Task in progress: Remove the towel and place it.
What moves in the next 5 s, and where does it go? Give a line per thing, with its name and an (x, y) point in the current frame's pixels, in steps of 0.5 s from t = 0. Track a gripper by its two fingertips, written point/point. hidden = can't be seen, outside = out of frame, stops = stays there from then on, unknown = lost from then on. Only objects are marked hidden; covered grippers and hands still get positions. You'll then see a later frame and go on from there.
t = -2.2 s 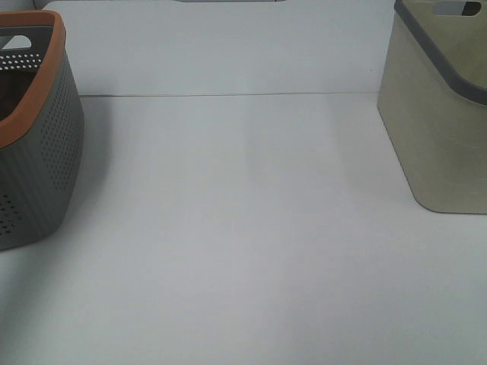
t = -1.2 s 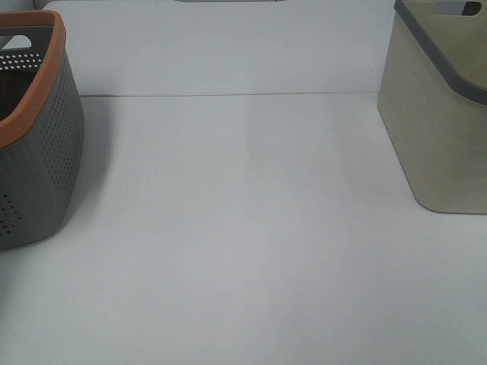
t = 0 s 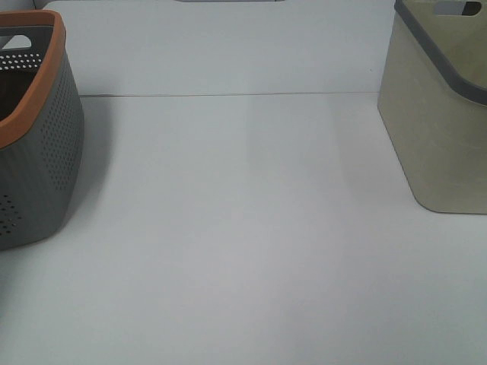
brown towel: (12, 90) (12, 90) (12, 90) (12, 90) (12, 90) (12, 90) (12, 84) (33, 69) (93, 56) (157, 57) (229, 86)

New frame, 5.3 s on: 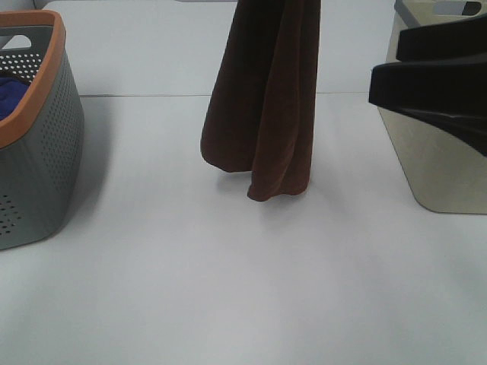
brown towel: (267, 102) (291, 108) (284, 109) (283, 114) (279, 118) (272, 125) (263, 124) (264, 128) (265, 127) (267, 125) (269, 123)
right gripper: (371, 86)/(398, 46) (335, 113)/(351, 83) (320, 137)/(334, 115) (311, 174)/(321, 150) (278, 190)/(301, 158) (272, 241)/(299, 196) (280, 255)/(303, 208) (284, 238)/(300, 213) (287, 205)/(295, 195) (292, 188)/(296, 184) (299, 172)/(302, 169)

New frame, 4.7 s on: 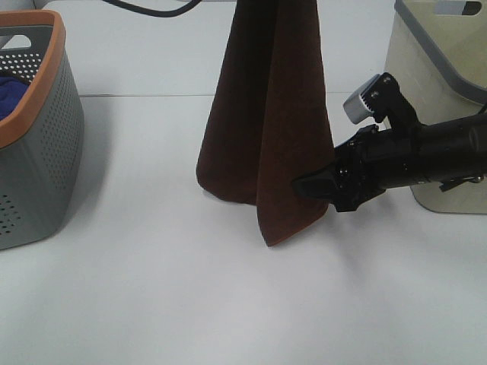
brown towel: (268, 125) (270, 122) (279, 134) (279, 134) (281, 131) (294, 121) (298, 97) (280, 69) (262, 52) (267, 50) (256, 49)
right gripper: (294, 187)/(298, 183) (303, 169)/(306, 165) (336, 201)/(337, 196) (339, 198)/(341, 193) (349, 190)/(350, 186) (388, 132)/(389, 128) (392, 80)/(392, 76) (353, 32)/(354, 28) (333, 11)/(335, 7) outside (314, 11)/(315, 7)

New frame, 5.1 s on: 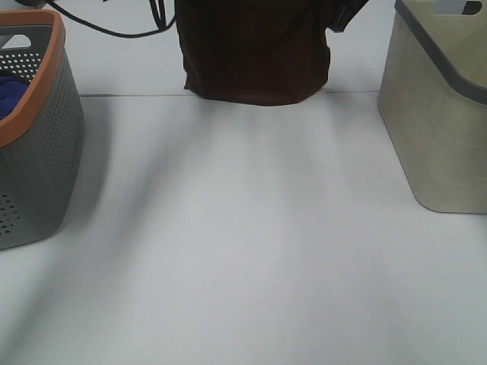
brown towel: (254, 49) (256, 91) (260, 140) (261, 166) (257, 182) (254, 194) (255, 199) (256, 205) stops
left gripper: outside (191, 97)/(196, 94) (172, 151)/(177, 148) (160, 174)/(165, 171) (141, 198)/(146, 194) (135, 208)/(140, 203) (144, 201)/(149, 193) (152, 187)/(157, 177) (151, 76)/(157, 69) outside outside
right gripper: (314, 11)/(315, 7) (321, 79)/(322, 76) (336, 155)/(334, 151) (340, 211)/(338, 206) (341, 238)/(341, 233) (334, 236)/(344, 230) (318, 204)/(346, 195) (307, 166)/(352, 155) (350, 57)/(408, 39) outside outside

